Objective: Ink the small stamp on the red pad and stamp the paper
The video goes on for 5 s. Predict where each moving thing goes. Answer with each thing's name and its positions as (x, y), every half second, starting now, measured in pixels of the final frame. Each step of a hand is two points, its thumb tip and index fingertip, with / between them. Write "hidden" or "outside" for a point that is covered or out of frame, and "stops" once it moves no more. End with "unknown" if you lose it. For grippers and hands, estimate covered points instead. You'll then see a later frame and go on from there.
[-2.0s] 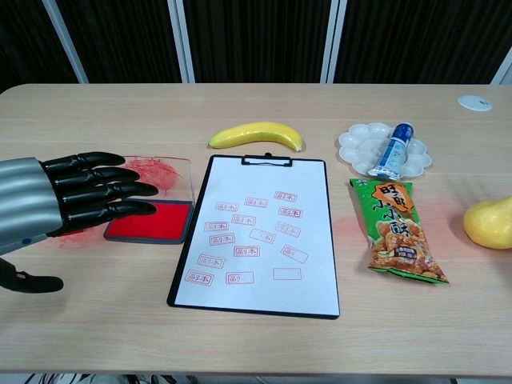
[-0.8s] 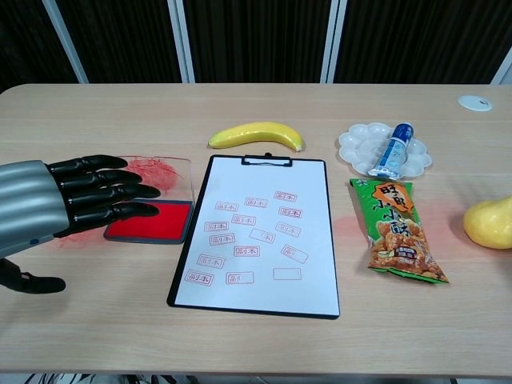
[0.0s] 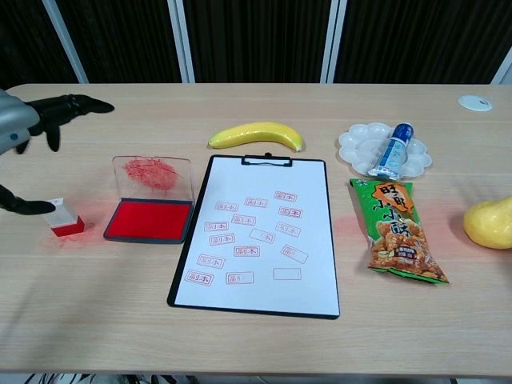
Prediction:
small white and red stamp: (62, 217) (62, 217) (62, 217) (62, 217) (62, 217) (62, 217) (62, 217) (62, 217) (62, 217) (64, 213) (88, 191)
grey and black robot hand: (54, 208)/(113, 109) (31, 190)/(67, 133) (42, 204)/(68, 169) (42, 214)/(65, 186) (44, 217)/(62, 195) (48, 218)/(63, 198) (51, 218)/(63, 200) (52, 218)/(63, 200) (54, 219)/(66, 203) (58, 213)/(69, 198) (81, 191)/(93, 177)

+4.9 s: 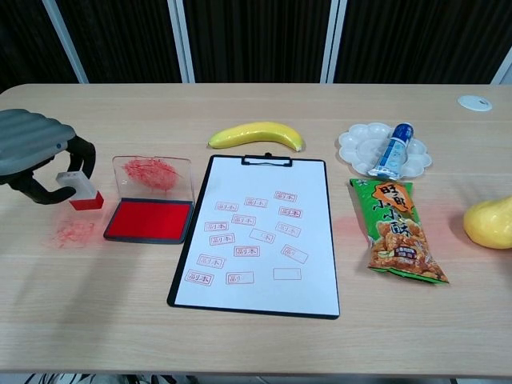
small white and red stamp: (81, 190) (115, 192) (129, 205) (130, 205) (131, 205) (131, 209) (130, 215) (129, 211) (133, 196) (159, 174) (182, 170)
grey and black robot hand: (74, 191)/(86, 177) (109, 192)/(122, 179) (124, 206)/(137, 193) (127, 207)/(139, 194) (130, 207)/(141, 194) (130, 211)/(142, 197) (130, 218)/(142, 203) (130, 212)/(140, 199) (133, 196)/(143, 184) (160, 175)/(170, 162) (184, 172)/(194, 158)

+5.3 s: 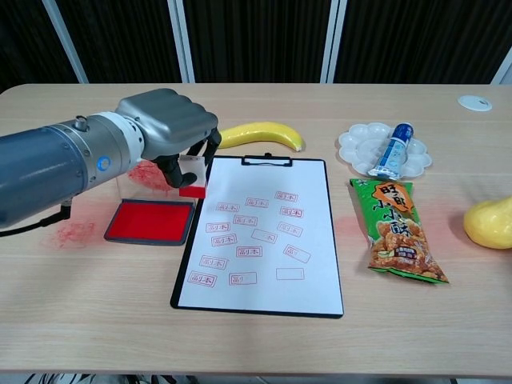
small white and red stamp: (192, 176) (198, 185) (207, 196) (215, 200) (216, 200) stops
grey and black robot hand: (195, 178)/(206, 163) (201, 186)/(211, 172) (210, 197)/(219, 183) (217, 201)/(226, 187) (219, 201)/(228, 187) (219, 203)/(228, 188) (219, 203)/(228, 189) stops

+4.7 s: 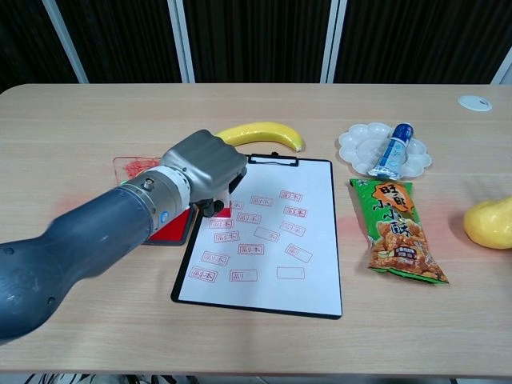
small white and red stamp: (219, 199) (219, 199) (219, 199) (219, 199) (218, 199) (216, 172) (181, 151) (100, 154) (55, 180) (56, 206) (63, 213)
grey and black robot hand: (222, 204)/(230, 191) (222, 206)/(230, 193) (222, 206)/(230, 194) (222, 206)/(230, 194) (221, 206)/(228, 193) (219, 177)/(226, 163) (183, 156)/(191, 142) (102, 158)/(110, 144) (57, 185)/(65, 171) (57, 211)/(66, 197) (64, 217)/(73, 204)

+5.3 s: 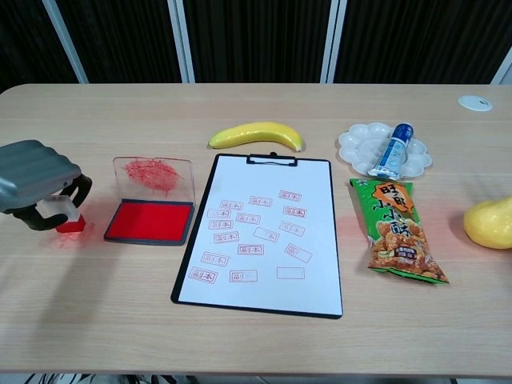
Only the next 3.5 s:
grey and black robot hand: (66, 218)/(75, 205) (66, 218)/(74, 206) (65, 218)/(74, 205) (65, 214)/(78, 204) (69, 213)/(85, 203) (70, 215)/(90, 202) (51, 191)/(93, 126) outside

